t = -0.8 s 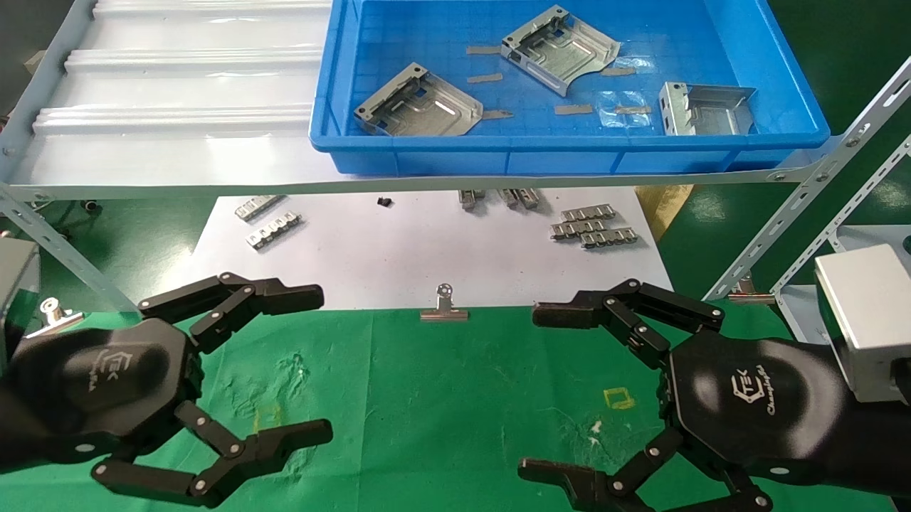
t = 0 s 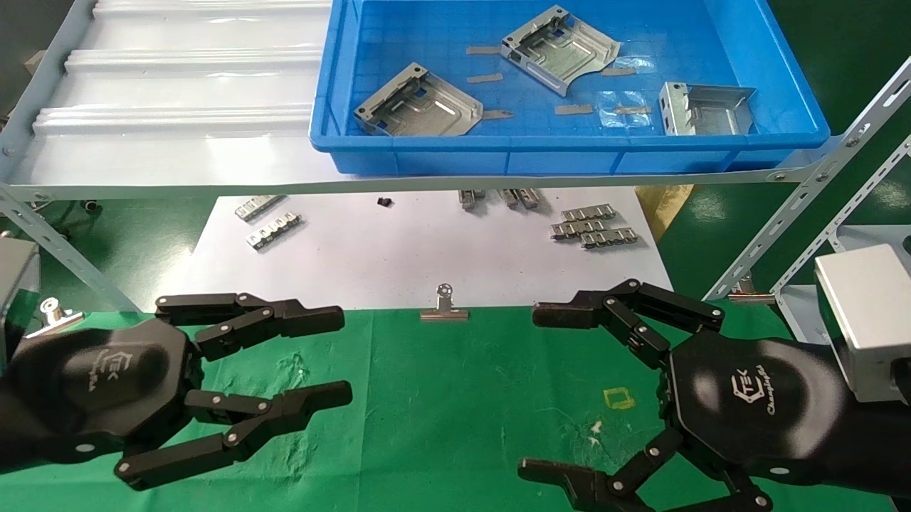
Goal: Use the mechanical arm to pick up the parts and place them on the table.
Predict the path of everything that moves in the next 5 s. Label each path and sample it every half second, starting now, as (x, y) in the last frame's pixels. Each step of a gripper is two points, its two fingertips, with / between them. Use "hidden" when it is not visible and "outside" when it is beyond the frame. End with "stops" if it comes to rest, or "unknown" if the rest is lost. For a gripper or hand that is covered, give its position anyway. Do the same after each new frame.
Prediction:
silver sheet metal bracket: (559, 48) (559, 48) (559, 48) (559, 48) (560, 46) (561, 43) (562, 40) (560, 12) (545, 43) (537, 169) (601, 358)
robot's left gripper: (311, 331)/(303, 271) (316, 309)/(313, 288) (316, 300)/(315, 295) (316, 300)/(315, 295) (316, 300)/(315, 295) (316, 300)/(315, 295) (316, 300)/(315, 295) (316, 304)/(314, 292) (314, 321)/(308, 278) (305, 344)/(295, 263) (299, 355)/(287, 258)
robot's right gripper: (537, 486)/(540, 356) (517, 401)/(530, 291) (481, 92)/(524, 44) (510, 73)/(555, 38) (525, 71)/(568, 41) (523, 84)/(550, 65) (519, 87)/(528, 80) (524, 56)/(526, 54) (517, 95)/(518, 92) (548, 245)/(548, 241) (607, 420)/(606, 416)

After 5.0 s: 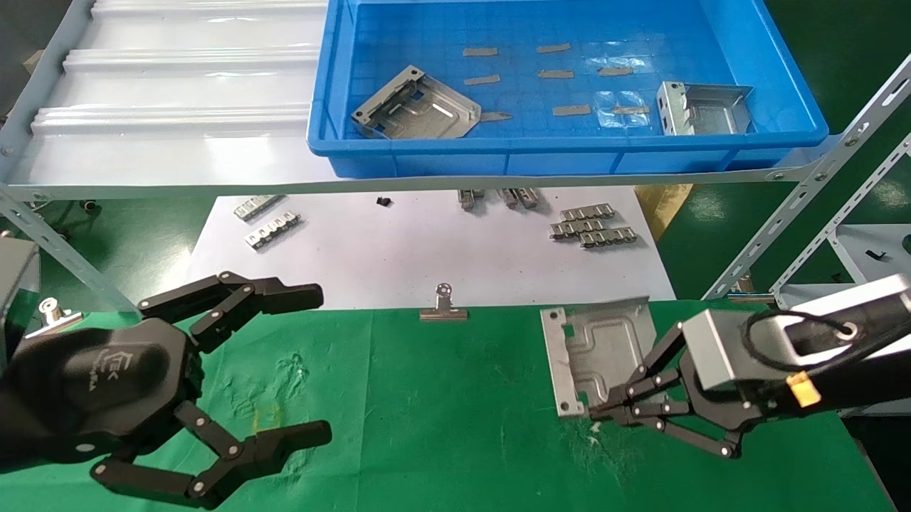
silver sheet metal bracket: (601, 358) (625, 388) stops
robot's right gripper: (607, 420)/(606, 416) (626, 450)/(625, 446) (627, 438)/(626, 434) (616, 406)/(613, 394) (607, 402)/(599, 362) (571, 424)/(562, 359) (531, 434)/(530, 353) (518, 440)/(522, 347) (530, 469)/(533, 351) (540, 499)/(541, 362) (538, 492)/(540, 359)

